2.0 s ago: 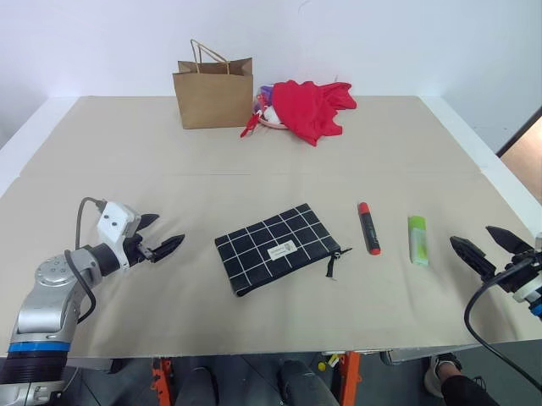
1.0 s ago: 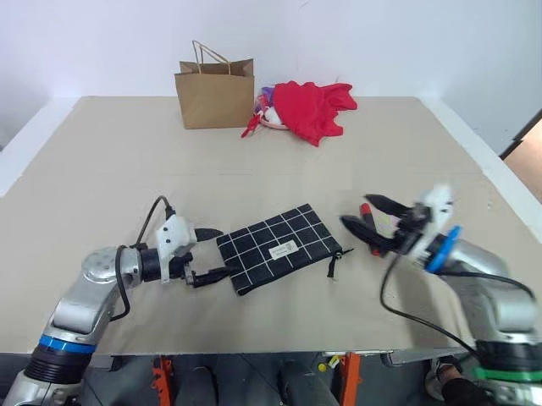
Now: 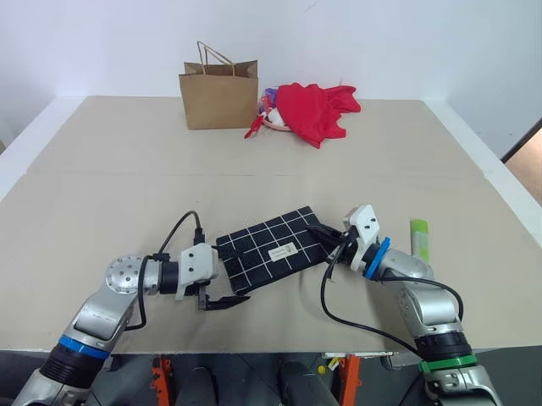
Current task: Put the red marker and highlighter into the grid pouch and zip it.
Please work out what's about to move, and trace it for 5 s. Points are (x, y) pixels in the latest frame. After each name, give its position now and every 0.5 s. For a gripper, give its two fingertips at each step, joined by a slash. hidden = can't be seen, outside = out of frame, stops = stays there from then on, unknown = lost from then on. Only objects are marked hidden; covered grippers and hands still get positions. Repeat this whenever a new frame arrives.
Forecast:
black grid zipper pouch: (279, 250) (279, 250) (278, 249) (277, 247) (275, 245) (272, 237) (276, 239) (278, 240) (281, 240) (287, 238) (290, 236)
left gripper: (244, 254)/(251, 297) (244, 255)/(252, 298) (249, 261)/(255, 294) (257, 266)/(260, 283) (263, 271)/(263, 274) (253, 255)/(250, 259) (256, 254)/(252, 257) (257, 253)/(253, 256) (259, 253)/(256, 256) (266, 248)/(264, 252) (271, 244)/(269, 248)
right gripper: (306, 228)/(308, 225) (304, 235)/(307, 232) (304, 238)/(306, 234) (303, 238)/(306, 234) (303, 238)/(306, 234) (319, 237)/(342, 206) (312, 269)/(330, 228) (318, 253)/(319, 248) (300, 256)/(301, 252) (260, 249)/(260, 245) (240, 245)/(240, 241)

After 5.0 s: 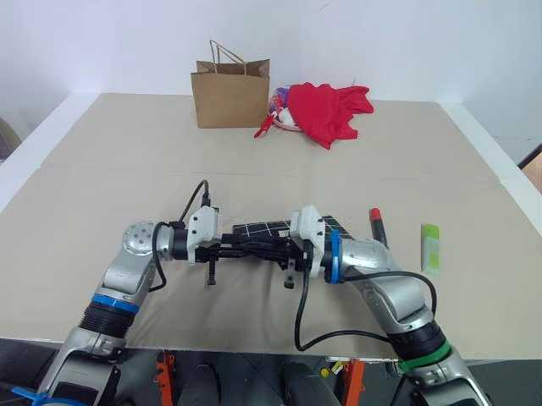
red marker: (374, 232) (374, 232) (374, 232) (383, 235) (382, 233) (355, 216) (347, 254) (339, 251) (322, 246) (313, 242) (312, 241)
green highlighter: (426, 245) (426, 245) hidden hidden hidden (436, 250) hidden hidden (436, 250) stops
left gripper: (271, 244)/(269, 248) (273, 243)/(271, 247) (269, 239)/(266, 243) (266, 233)/(263, 237) (267, 233)/(264, 236) (268, 238)/(265, 241) (271, 238)/(268, 241) (275, 243)/(273, 246) (277, 243)/(274, 246) (273, 243)/(271, 247) (272, 243)/(269, 246)
right gripper: (240, 245)/(240, 241) (261, 259)/(272, 229) (346, 213)/(375, 204) (363, 235)/(397, 237) (377, 239)/(386, 237) (363, 230)/(370, 218) (357, 266)/(362, 251) (347, 262)/(351, 247) (353, 246)/(363, 231) (405, 221)/(431, 207) (417, 248)/(455, 247)

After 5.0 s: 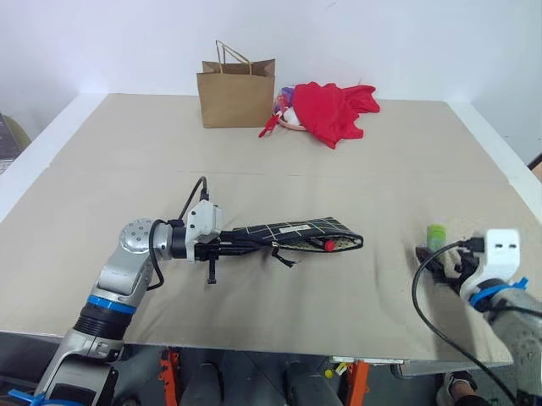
red marker: (312, 241) (312, 241) (315, 241) (323, 242) (330, 243) (330, 243) hidden hidden hidden hidden hidden
green highlighter: (436, 250) (440, 248) (390, 217) (344, 258) (347, 255) (336, 255) (318, 245) hidden hidden hidden hidden
right gripper: (417, 248)/(455, 247) (430, 258)/(452, 258) (392, 236)/(408, 225) (357, 276)/(362, 254) (360, 270)/(365, 250) (348, 269)/(355, 249) (350, 290)/(343, 249) (330, 290)/(325, 259) (294, 273)/(292, 260) (283, 247)/(283, 242) (371, 243)/(371, 239)

